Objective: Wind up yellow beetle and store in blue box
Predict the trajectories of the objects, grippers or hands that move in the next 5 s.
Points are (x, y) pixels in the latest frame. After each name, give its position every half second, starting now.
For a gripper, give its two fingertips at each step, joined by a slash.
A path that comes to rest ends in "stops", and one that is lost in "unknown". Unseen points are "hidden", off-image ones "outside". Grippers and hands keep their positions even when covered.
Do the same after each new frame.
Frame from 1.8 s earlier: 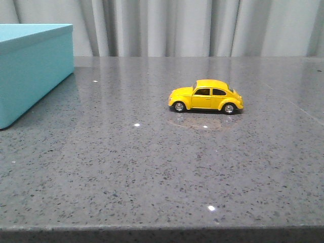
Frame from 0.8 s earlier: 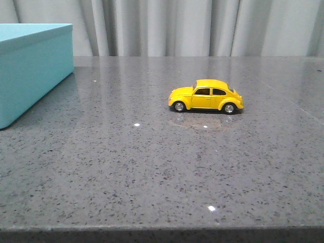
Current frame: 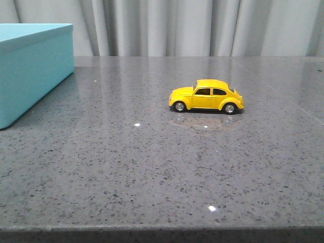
yellow toy beetle car: (206, 97) (206, 97) (206, 97) (207, 97) (208, 97) (210, 97) (220, 97) (236, 98) (253, 99) (228, 97) (134, 93)
robot's right gripper: outside outside (268, 4)/(306, 13) (196, 42)/(233, 50) (179, 70)/(214, 76) (183, 79)/(218, 83) (202, 78)/(236, 77) (205, 74)/(240, 72) (247, 80)/(285, 74) outside outside

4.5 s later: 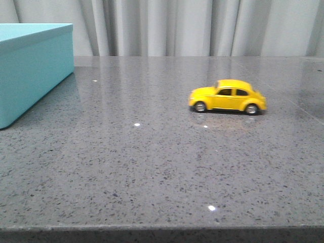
yellow toy beetle car: (228, 97) (134, 93) (111, 92) (93, 91) (93, 91) (93, 91) (98, 74) hidden hidden (2, 19) hidden
robot's left gripper: outside outside outside outside (95, 26)/(98, 45) (103, 73)/(103, 92) (101, 81)/(101, 91) outside/(120, 2) outside outside outside

